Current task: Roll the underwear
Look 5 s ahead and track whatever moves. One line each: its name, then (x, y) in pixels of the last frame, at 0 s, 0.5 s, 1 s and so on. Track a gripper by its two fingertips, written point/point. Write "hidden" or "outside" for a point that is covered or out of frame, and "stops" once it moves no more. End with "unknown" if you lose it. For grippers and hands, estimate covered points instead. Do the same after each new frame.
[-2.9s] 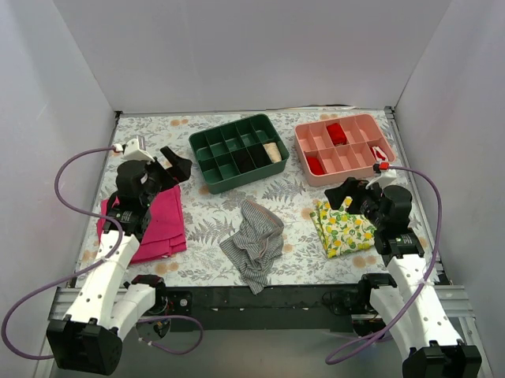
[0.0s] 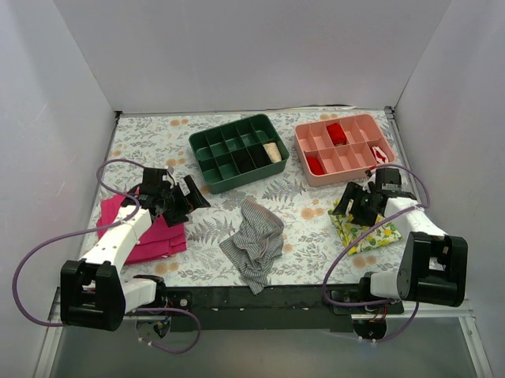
grey striped underwear: (254, 244) (254, 244) (254, 244) (254, 244) (254, 244) (254, 244) (254, 244) (254, 244) (254, 244) (256, 244) (264, 244)
folded pink cloth: (143, 225) (142, 226) (131, 226) (127, 225) stops
robot's left gripper: (188, 218)/(209, 204) (184, 227)/(204, 208) (175, 231)/(193, 210) (176, 220)/(196, 201) (183, 217)/(203, 199) (183, 216)/(204, 200) (183, 217)/(204, 201) (183, 218)/(205, 203) (184, 219)/(206, 204) (197, 212)/(218, 200) (233, 211)/(255, 207)
robot's right gripper: (333, 212)/(351, 220) (325, 192)/(342, 195) (303, 208)/(319, 208) (277, 242)/(289, 239) (256, 261)/(273, 258) (250, 251)/(265, 250) (253, 249)/(269, 249) (255, 252)/(269, 252) (261, 254)/(261, 254) (291, 242)/(291, 242) (319, 241)/(319, 241)

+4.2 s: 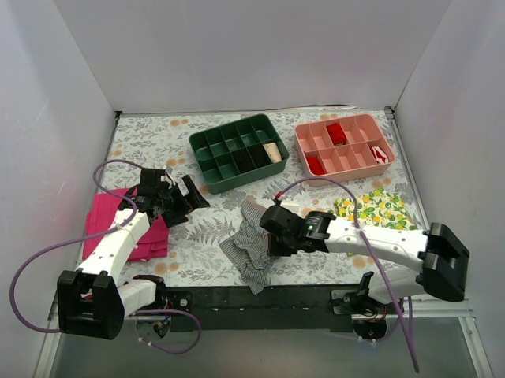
grey striped underwear: (254, 244) (260, 244) (267, 244) (267, 244) (266, 244) (266, 238) (268, 223) (271, 216) (258, 232) (253, 244) (244, 253)
robot's left gripper: (188, 218)/(209, 204) (217, 206)/(238, 199) (237, 215)/(260, 212) (243, 205)/(263, 203) (247, 207)/(258, 206) (253, 205)/(254, 205) (246, 186)/(247, 186) (213, 197)/(214, 197) (202, 206)/(203, 205) (213, 212)/(214, 212) (195, 226)/(196, 225)
robot's right gripper: (270, 252)/(270, 252) (307, 244)/(307, 244) (319, 237)/(319, 237) (313, 235)/(313, 235) (313, 235)/(313, 235) (310, 234)/(310, 234) (312, 207)/(312, 207) (322, 206)/(322, 206) (314, 217)/(314, 217) (298, 219)/(298, 219) (297, 241)/(297, 241)

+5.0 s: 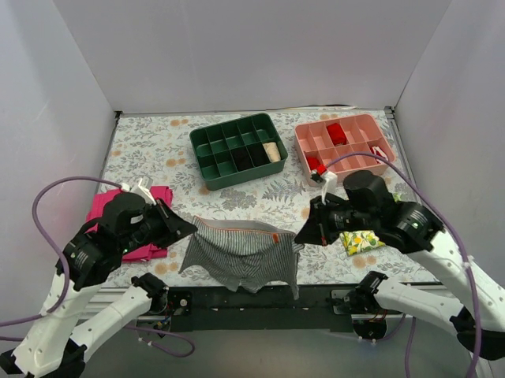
grey striped underwear: (244, 254) (253, 248) (253, 239) (253, 239) (253, 239) (253, 238) (253, 236) (253, 232) (252, 232) (252, 233) (250, 237)
robot's left gripper: (196, 226)/(197, 226) (214, 215)/(215, 214) (196, 203)/(213, 194) (205, 205)/(220, 198) (215, 234)/(217, 233) (213, 239)/(215, 238) (212, 240)/(214, 239) (205, 239)/(212, 234) (207, 220)/(218, 214) (212, 222)/(219, 218) (201, 239)/(208, 234)
robot's right gripper: (294, 238)/(294, 238) (294, 215)/(294, 215) (291, 202)/(292, 202) (289, 185)/(295, 184) (254, 214)/(254, 214) (242, 204)/(242, 204) (241, 205)/(241, 205) (239, 201)/(239, 201) (258, 212)/(258, 212) (277, 247)/(277, 247) (274, 264)/(274, 264)

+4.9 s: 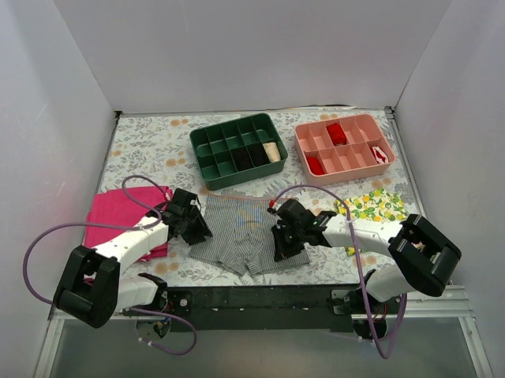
robot's left gripper: (204, 238)/(211, 234) (206, 209)/(216, 203) (219, 203)/(226, 199) (216, 203)/(222, 200) (214, 196)/(222, 194) (207, 187)/(231, 180) (217, 208)/(240, 201) (208, 226)/(230, 215) (196, 232)/(218, 218) (196, 221)/(219, 208) (217, 192)/(240, 183)
robot's right gripper: (276, 259)/(276, 259) (280, 257)/(280, 257) (278, 253)/(278, 253) (277, 253)/(277, 253) (277, 257)/(277, 257) (282, 230)/(295, 228) (293, 237)/(302, 237) (281, 212)/(284, 212) (273, 207)/(276, 206) (271, 193)/(277, 192) (290, 223)/(305, 222)

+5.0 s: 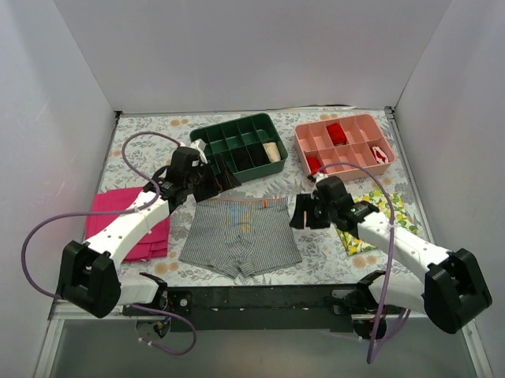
grey striped underwear: (241, 237) (241, 237) (241, 237) (241, 237) (241, 237) (241, 237) (241, 237) (241, 237) (249, 233) (258, 228) (269, 224)
robot's left gripper: (218, 192)/(240, 183) (255, 191)/(281, 186) (270, 196)/(294, 194) (282, 204)/(298, 203) (283, 202)/(297, 201) (281, 202)/(292, 202) (282, 203)/(288, 202) (283, 203)/(285, 203) (290, 199)/(292, 199) (297, 191)/(299, 191) (307, 182)/(309, 182)
robot's right gripper: (290, 223)/(305, 223) (298, 253)/(305, 254) (299, 258)/(306, 260) (300, 258)/(305, 259) (300, 259)/(305, 260) (299, 259)/(304, 260) (297, 258)/(300, 258) (296, 257)/(296, 257) (307, 250)/(307, 250) (313, 240)/(313, 240) (327, 234)/(327, 234)

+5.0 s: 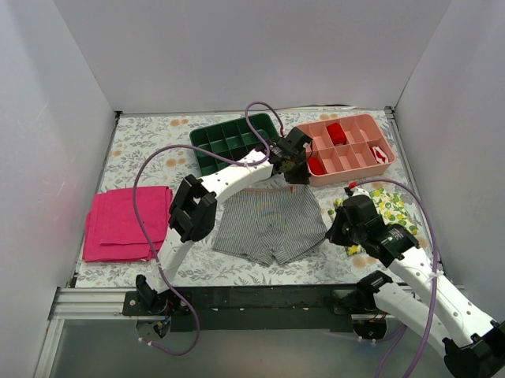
grey striped underwear: (270, 224) (262, 224) (256, 224) (254, 226) (252, 227) (254, 228) (256, 228) (258, 228) (261, 229) (263, 229) (266, 229)
robot's left gripper: (307, 183)/(309, 182) (293, 182)/(295, 181) (265, 174)/(266, 174) (245, 185)/(246, 184) (237, 188)/(238, 188) (235, 190)/(236, 190) (226, 187)/(243, 182) (220, 204)/(238, 198) (215, 218)/(233, 211) (213, 222)/(231, 215) (221, 209)/(234, 204)
robot's right gripper: (327, 234)/(327, 234) (304, 230)/(304, 230) (264, 239)/(264, 239) (244, 237)/(244, 237) (235, 238)/(235, 238) (227, 237)/(227, 237) (240, 224)/(254, 219) (266, 238)/(267, 238) (269, 253)/(269, 253) (287, 254)/(287, 254) (280, 242)/(282, 241)

